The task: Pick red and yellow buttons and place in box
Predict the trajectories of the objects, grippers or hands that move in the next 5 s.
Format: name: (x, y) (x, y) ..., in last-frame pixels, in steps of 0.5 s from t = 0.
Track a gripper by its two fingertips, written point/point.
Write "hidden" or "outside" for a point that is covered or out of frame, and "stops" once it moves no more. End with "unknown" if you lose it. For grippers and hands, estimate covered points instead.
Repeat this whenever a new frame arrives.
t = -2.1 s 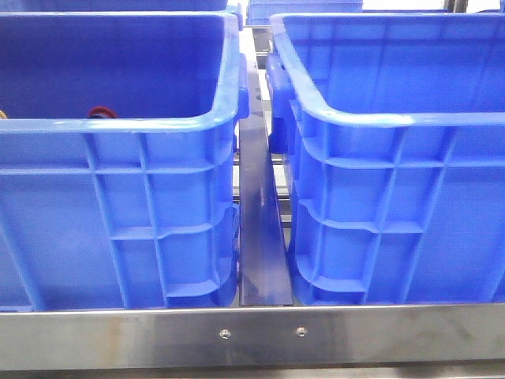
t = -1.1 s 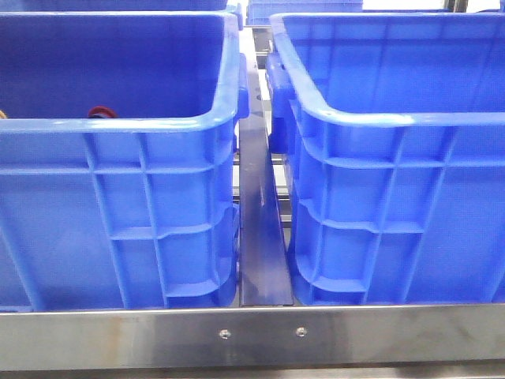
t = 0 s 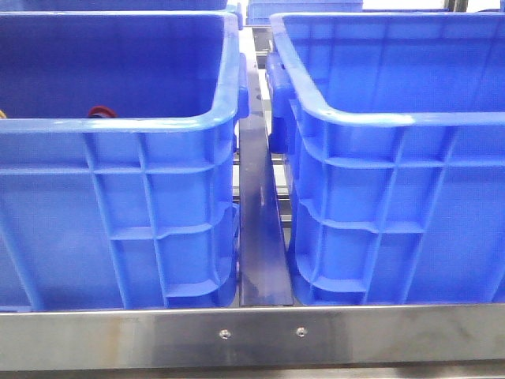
red push button: (99, 119) hidden hidden (99, 119) (82, 93) hidden hidden hidden hidden hidden hidden
left gripper: outside outside (52, 129)/(109, 126) (67, 136)/(103, 133) (56, 103)/(90, 100) outside outside outside outside outside outside

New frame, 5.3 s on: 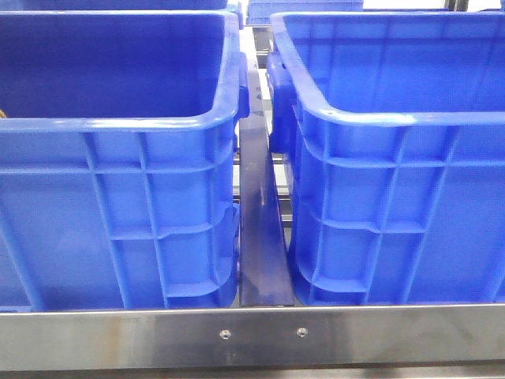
red push button: hidden hidden hidden hidden (207, 1) (208, 2) (292, 7) (418, 9) (402, 75) (402, 96) (403, 118)
right gripper: outside outside outside outside outside outside outside outside (383, 50)/(413, 47) (383, 75)/(413, 73) (383, 100)/(413, 98)

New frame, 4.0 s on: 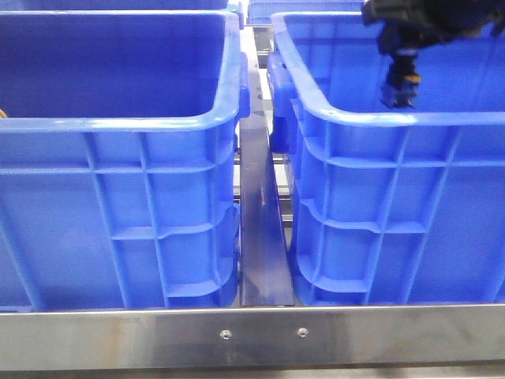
red push button: (402, 75) (402, 96) (403, 118) (403, 118) hidden (407, 114) stops
right gripper: (383, 50)/(413, 47) (383, 75)/(413, 73) (383, 100)/(413, 98) (383, 104)/(416, 102) (382, 113)/(423, 113) (379, 94)/(433, 92) (417, 15)/(481, 18) outside outside outside outside

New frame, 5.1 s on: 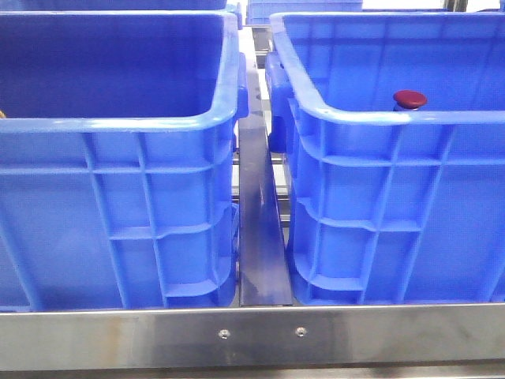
yellow push button: (1, 117) (1, 117) (1, 117) (1, 117) (0, 105) hidden hidden hidden hidden hidden hidden

